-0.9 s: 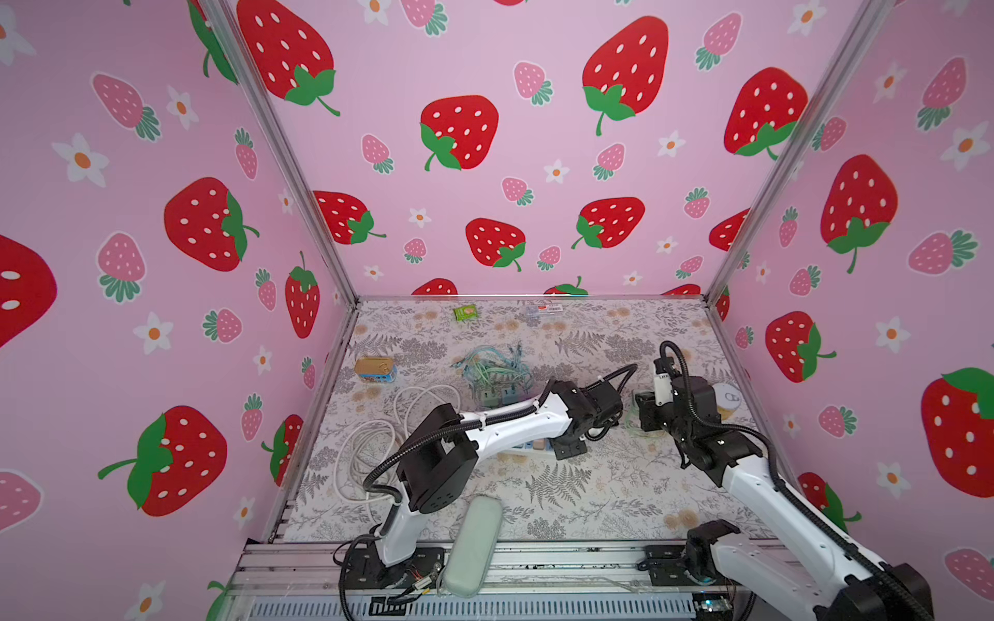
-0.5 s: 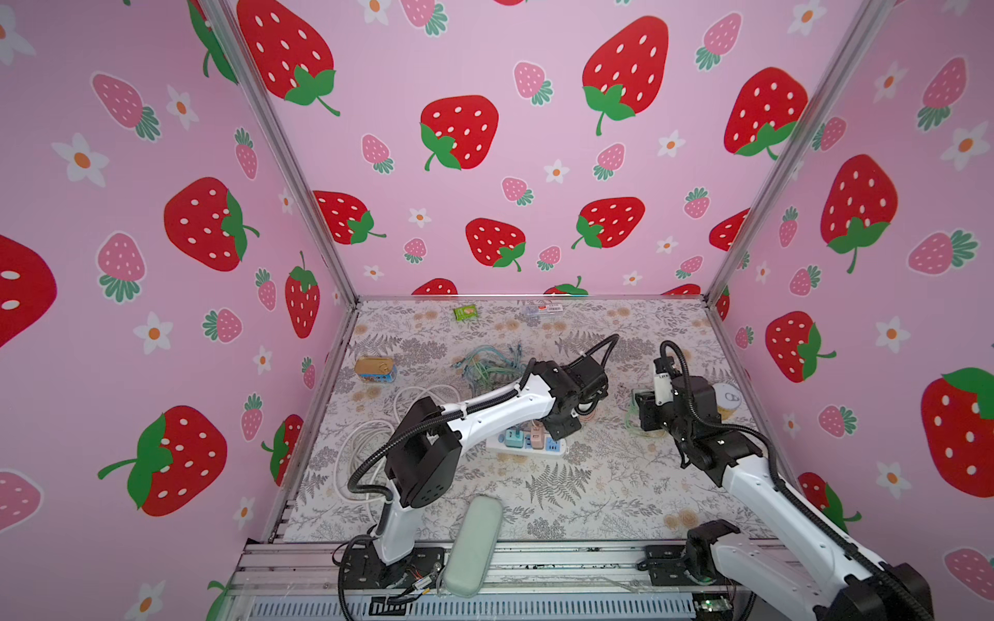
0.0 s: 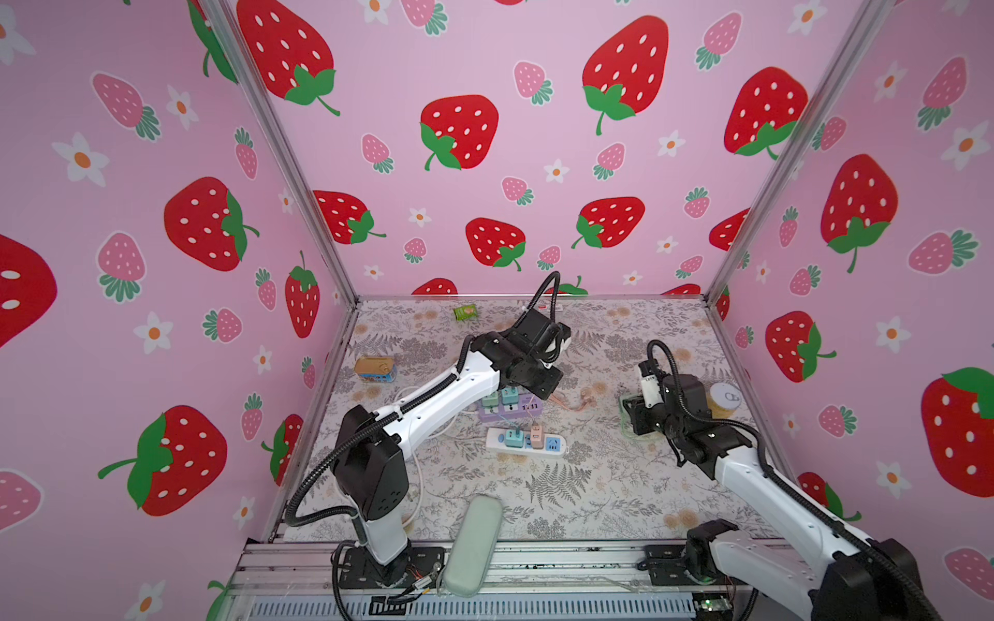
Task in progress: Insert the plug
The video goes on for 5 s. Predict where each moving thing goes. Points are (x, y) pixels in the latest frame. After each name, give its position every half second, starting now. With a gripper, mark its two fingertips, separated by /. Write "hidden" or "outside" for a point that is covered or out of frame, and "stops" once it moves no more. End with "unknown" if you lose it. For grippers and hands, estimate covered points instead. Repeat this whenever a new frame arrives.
green plug with cable: (626, 405) (581, 410) (565, 426) (559, 435) (556, 436) (555, 436) (557, 436) (556, 436) hidden hidden hidden
robot's left gripper: (551, 382)/(551, 382) (532, 381)/(532, 381) (523, 385)/(531, 385) (499, 380)/(514, 380) (477, 428)/(490, 426) (485, 432)/(496, 430) stops
robot's right gripper: (624, 404)/(633, 402) (580, 410)/(586, 404) (562, 429)/(567, 422) (556, 441)/(560, 433) (554, 441)/(557, 432) (553, 444)/(555, 435) (558, 443)/(560, 434) (557, 446)/(559, 437) stops

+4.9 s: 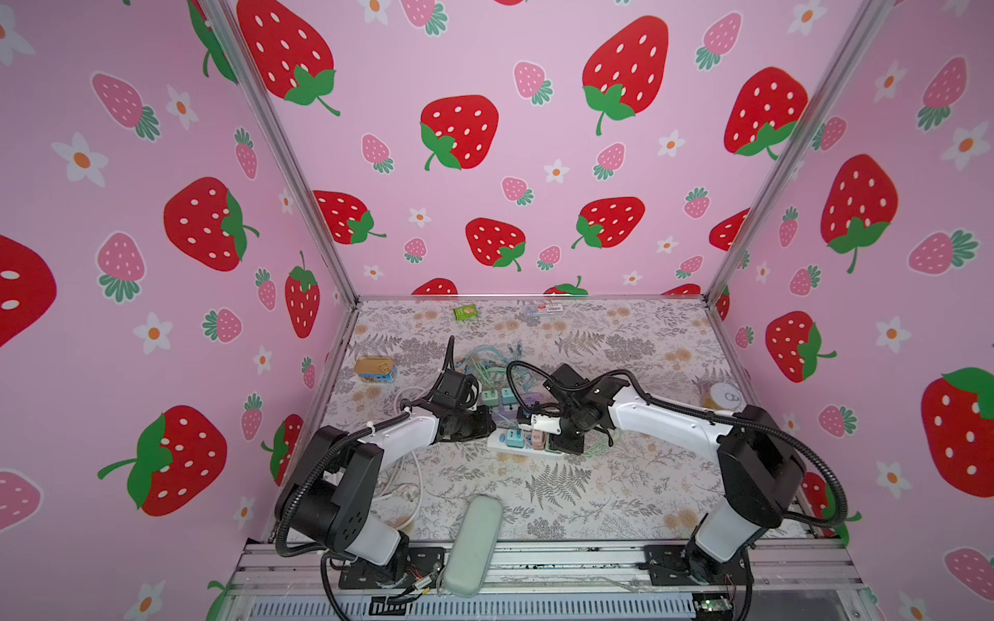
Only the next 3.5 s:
robot's left gripper: (490, 429)/(496, 427) (479, 425)/(489, 423) (457, 408)/(476, 404) (416, 389)/(442, 383) (404, 389)/(432, 387) (399, 387)/(426, 384) stops
robot's right gripper: (552, 449)/(553, 439) (551, 455)/(557, 430) (562, 471)/(571, 442) (570, 439)/(588, 414) (608, 385)/(643, 371) (646, 388)/(685, 387) (650, 382)/(688, 383) (650, 378)/(688, 379)

